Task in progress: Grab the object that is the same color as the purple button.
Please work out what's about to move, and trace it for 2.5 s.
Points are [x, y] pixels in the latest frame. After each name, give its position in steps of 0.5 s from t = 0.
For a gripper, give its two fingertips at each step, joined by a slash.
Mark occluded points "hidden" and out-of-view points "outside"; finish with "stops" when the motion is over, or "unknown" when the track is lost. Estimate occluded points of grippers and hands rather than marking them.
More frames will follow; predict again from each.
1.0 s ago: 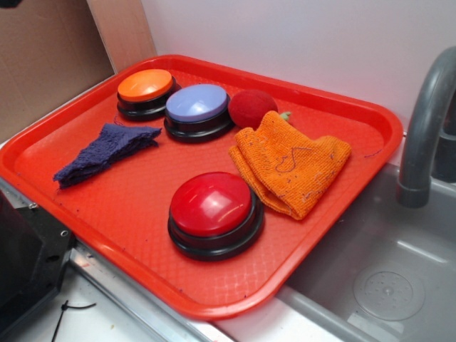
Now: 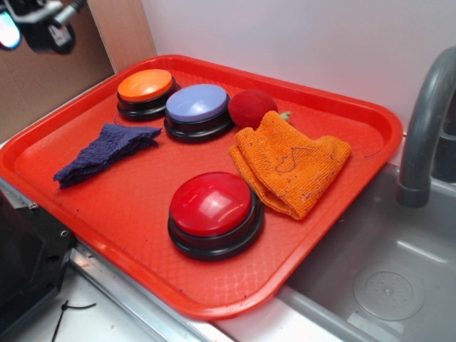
dark purple cloth: [106, 152] [106, 152] [106, 152] [103, 142] [98, 126] [93, 113]
robot's right gripper: [20, 46]/[64, 49] [61, 106]/[107, 107] [81, 149]/[124, 151] [90, 163]/[129, 165] [92, 162]/[115, 163] [85, 103]/[103, 104]

